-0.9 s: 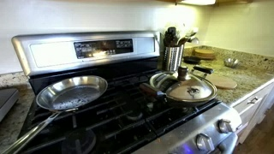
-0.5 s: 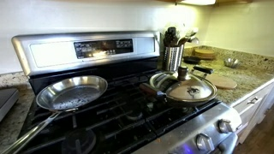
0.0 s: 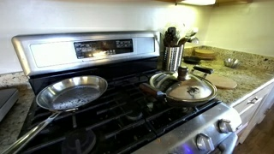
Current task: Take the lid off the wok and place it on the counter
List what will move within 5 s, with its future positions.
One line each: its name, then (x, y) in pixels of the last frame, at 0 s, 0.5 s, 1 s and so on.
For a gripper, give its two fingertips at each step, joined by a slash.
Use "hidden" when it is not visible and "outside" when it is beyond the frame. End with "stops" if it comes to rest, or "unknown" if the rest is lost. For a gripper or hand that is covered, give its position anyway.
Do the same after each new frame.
steel wok lid with knob: (183, 86) (183, 86) (183, 86) (183, 86) (183, 86) (183, 86) (183, 86) (183, 86) (183, 86) (182, 86) (183, 75)
gripper: outside (249, 26)/(248, 29) (242, 32)/(241, 36) (231, 42)/(228, 46) (212, 56)/(205, 60) (199, 62)/(191, 66) (193, 65)/(184, 70) (189, 69)/(181, 74) (185, 74)/(180, 76) (184, 74)/(180, 76) (185, 63)/(180, 65)

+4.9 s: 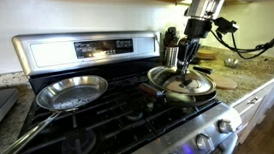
steel wok lid with knob: (182, 80) (187, 62) (203, 51) (219, 51) (222, 57) (225, 64) (223, 74) (220, 78) (217, 81) stops
gripper: (184, 68)/(180, 70) (190, 50)/(186, 51) (208, 41)/(203, 41) (223, 42)/(217, 42) (229, 51)/(223, 51) (230, 56)/(224, 56) (226, 66)/(219, 66) (223, 72)/(217, 72) (220, 75)/(214, 75) (224, 74)/(214, 74) (229, 59)/(216, 59)

